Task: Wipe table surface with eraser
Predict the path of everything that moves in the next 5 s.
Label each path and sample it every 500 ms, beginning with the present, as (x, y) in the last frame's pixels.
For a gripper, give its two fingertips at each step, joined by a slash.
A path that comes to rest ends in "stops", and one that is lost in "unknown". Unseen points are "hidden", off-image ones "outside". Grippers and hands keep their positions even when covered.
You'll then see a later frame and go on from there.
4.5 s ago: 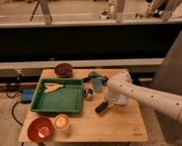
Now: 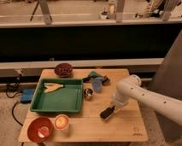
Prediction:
black whiteboard eraser: (108, 113) (111, 112) (103, 111) (99, 115) (102, 121) (109, 120) (117, 118) (115, 117) (110, 115) (107, 115) (106, 115)
robot's right gripper: (112, 110)/(111, 109) (116, 109)/(115, 108) (107, 108)/(106, 107) (104, 109)/(103, 108) (105, 117)/(104, 116) (115, 119)/(114, 118) (122, 114)/(121, 113) (120, 113)/(119, 112) (112, 111)/(111, 110) (111, 111)/(110, 110) (109, 112)/(108, 111)

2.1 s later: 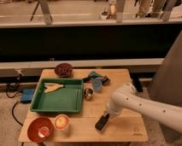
black whiteboard eraser: (102, 122) (111, 120) (117, 118) (114, 116) (109, 115) (107, 115) (106, 116) (103, 118) (99, 125) (105, 126) (117, 122)
robot's right gripper: (106, 118)/(105, 117) (117, 118)/(116, 117) (122, 113)/(121, 112) (119, 112)/(118, 111) (112, 111)/(111, 110) (111, 111)/(110, 110) (109, 112)/(108, 111) (107, 114)/(106, 113) (97, 122)/(96, 121) (105, 122)/(104, 122) (121, 118)/(120, 117)

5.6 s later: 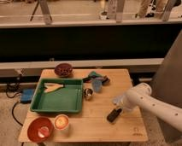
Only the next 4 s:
black whiteboard eraser: (114, 115) (108, 118) (102, 120) (96, 123) (109, 125) (117, 119) (110, 115) (102, 116) (99, 118)
robot's right gripper: (118, 112)/(117, 111) (115, 112)/(114, 111) (101, 113)/(100, 113) (99, 118)/(98, 118) (113, 121)/(112, 120) (121, 116)/(120, 115) (113, 112)/(112, 111) (108, 111)/(107, 111) (101, 115)/(100, 114)

